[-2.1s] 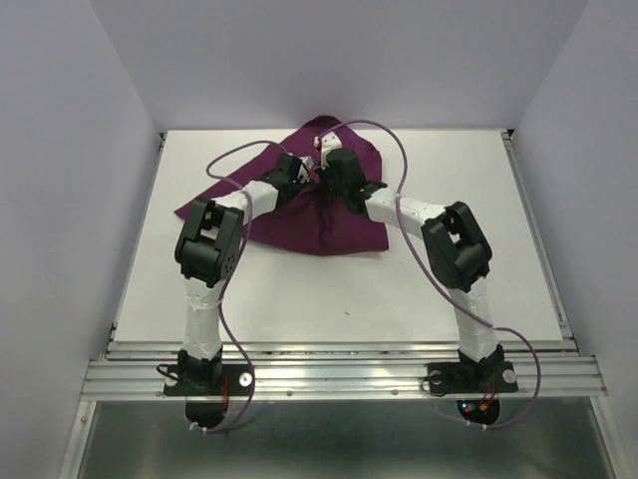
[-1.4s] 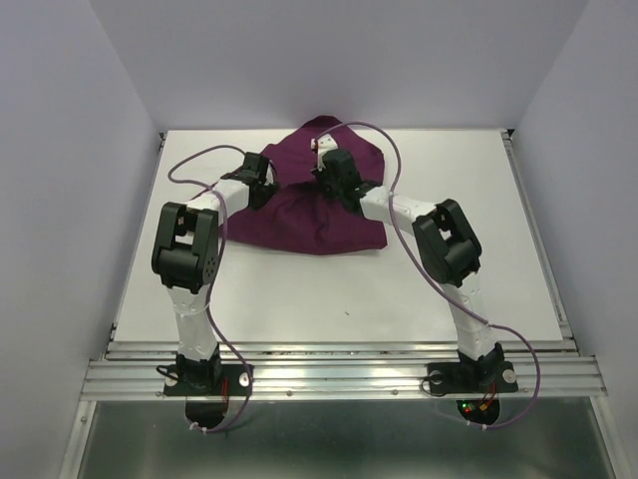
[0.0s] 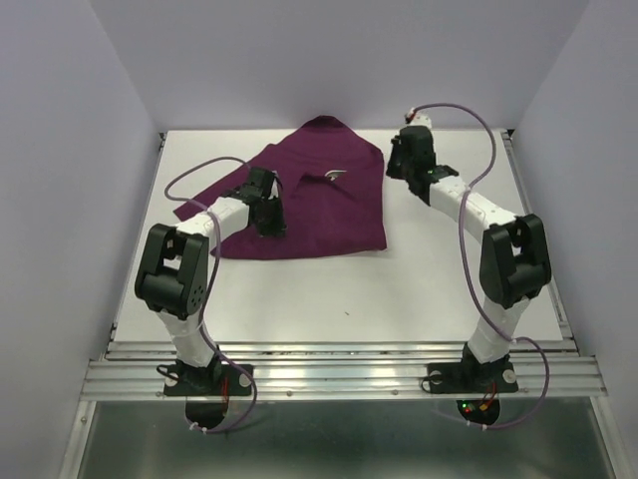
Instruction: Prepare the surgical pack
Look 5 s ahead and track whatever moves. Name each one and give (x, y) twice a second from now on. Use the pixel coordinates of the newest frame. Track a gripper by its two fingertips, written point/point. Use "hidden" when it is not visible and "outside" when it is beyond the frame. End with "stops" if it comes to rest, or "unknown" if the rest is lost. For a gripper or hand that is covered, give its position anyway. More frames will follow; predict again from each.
left gripper: (278, 237)/(284, 234) (288, 200)/(294, 198) (291, 203)/(297, 201) (290, 204)/(296, 202) (295, 204)/(301, 202) (293, 199)/(299, 197) (292, 199)/(298, 197) (282, 200)/(288, 198) (272, 201)/(278, 199) (273, 206)/(279, 204) (296, 210)/(302, 208)
right gripper: (387, 173)/(392, 177) (394, 177)/(399, 180) (384, 172)/(389, 175) (376, 173)/(381, 176) (379, 165)/(384, 168) (380, 157)/(385, 160) (359, 169)/(364, 172) (356, 163)/(366, 167) (353, 158)/(369, 161) (361, 157)/(378, 162) (382, 193)/(396, 196)

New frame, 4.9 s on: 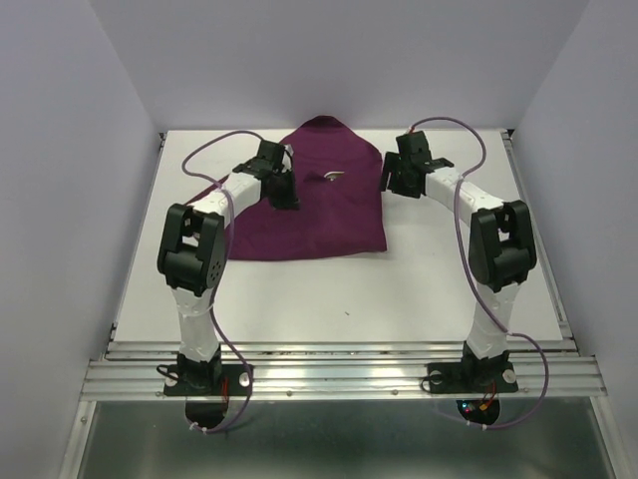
purple cloth: (304, 201) (304, 201) (302, 201) (307, 217) (308, 242) stops
metal tray: (344, 192) (344, 192) (341, 193) (348, 212) (349, 232) stops
left gripper: (293, 210)/(299, 208) (307, 213)/(313, 211) (312, 218)/(318, 216) (318, 241)/(324, 238) (323, 260)/(329, 258) (315, 247)/(321, 245) (307, 233)/(313, 231) (301, 224)/(307, 222) (302, 224)/(308, 222) (297, 222)/(303, 220) (295, 221)/(301, 219)
right gripper: (381, 191)/(397, 194) (389, 204)/(394, 207) (377, 206)/(382, 208) (385, 231)/(390, 233) (392, 247)/(397, 249) (388, 228)/(393, 230) (384, 208)/(389, 211) (386, 196)/(391, 199) (390, 201)/(395, 204) (384, 199)/(389, 202) (376, 195)/(381, 198)

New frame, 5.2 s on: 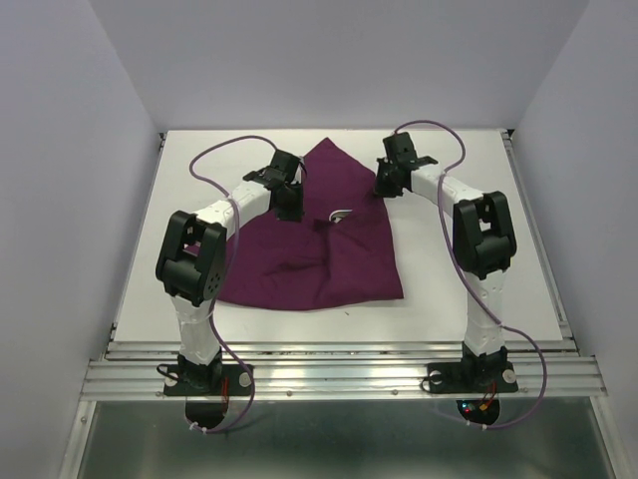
left gripper: (295, 221)/(301, 219) (296, 217)/(302, 215) (303, 199)/(309, 197) (306, 195)/(312, 193) (307, 195)/(313, 193) (307, 196)/(313, 194) (306, 197)/(312, 195) (305, 199)/(311, 197) (305, 198)/(311, 196) (307, 192)/(313, 190) (304, 182)/(313, 180)

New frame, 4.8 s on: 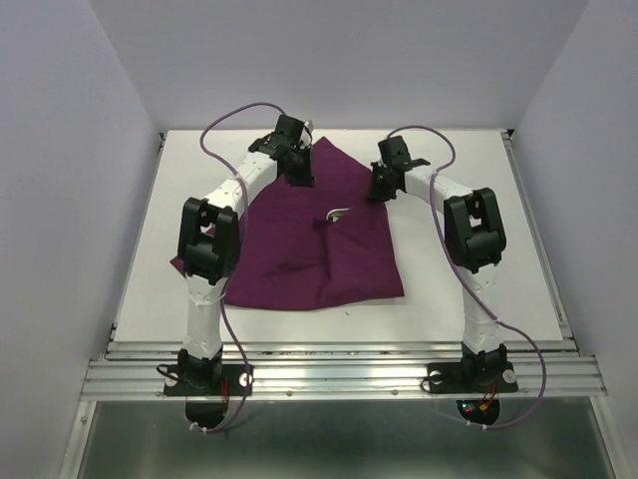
purple cloth: (305, 242) (302, 242) (302, 242) (301, 245) (299, 248) stops
left gripper: (308, 187)/(314, 185) (295, 173)/(310, 172) (287, 166)/(304, 165) (288, 174)/(301, 172) (289, 182)/(298, 180) (289, 190)/(294, 188) (287, 185)/(293, 183) (291, 169)/(302, 166) (292, 165)/(306, 161) (298, 169)/(306, 166) (304, 165)/(309, 163)
right gripper: (368, 199)/(373, 202) (362, 197)/(367, 200) (362, 197)/(367, 200) (361, 200)/(366, 203) (359, 205)/(364, 208) (358, 209)/(363, 212) stops

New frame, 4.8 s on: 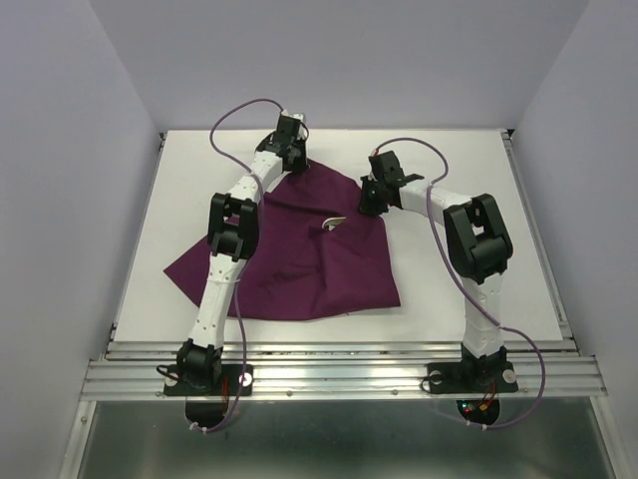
purple cloth: (298, 251) (297, 248) (297, 246) (298, 245) (300, 241) (300, 240) (300, 244) (301, 260) (301, 269) stops
left gripper: (302, 171)/(307, 169) (306, 159)/(311, 156) (315, 155)/(320, 152) (322, 154)/(327, 151) (332, 150)/(336, 146) (334, 153)/(338, 149) (335, 162)/(339, 158) (335, 201)/(339, 197) (332, 235)/(336, 231) (328, 254)/(332, 250) (318, 264)/(330, 264)
right gripper: (358, 211)/(363, 214) (358, 211)/(363, 214) (359, 209)/(364, 212) (367, 192)/(372, 195) (376, 188)/(381, 192) (380, 201)/(385, 204) (382, 206)/(387, 209) (397, 201)/(402, 204) (404, 198)/(409, 201) stops

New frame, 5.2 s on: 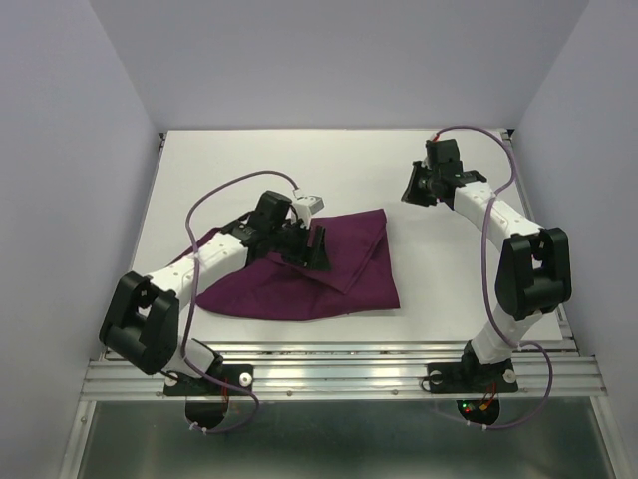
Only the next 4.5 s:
left gripper: (309, 266)/(329, 269) (255, 252)/(273, 246) (259, 256)/(269, 249) (261, 246)/(265, 242) (256, 233)/(260, 229) (249, 232)/(253, 228) (249, 231)/(253, 227) (246, 230)/(250, 226) (241, 227)/(245, 223) (243, 237)/(247, 234)
right gripper: (401, 200)/(406, 203) (393, 217)/(398, 220) (391, 219)/(396, 222) (381, 225)/(390, 228) (355, 244)/(374, 247) (348, 267)/(366, 271) (341, 266)/(357, 271) (343, 267)/(348, 270) (334, 260)/(338, 263) (342, 273)/(346, 276)

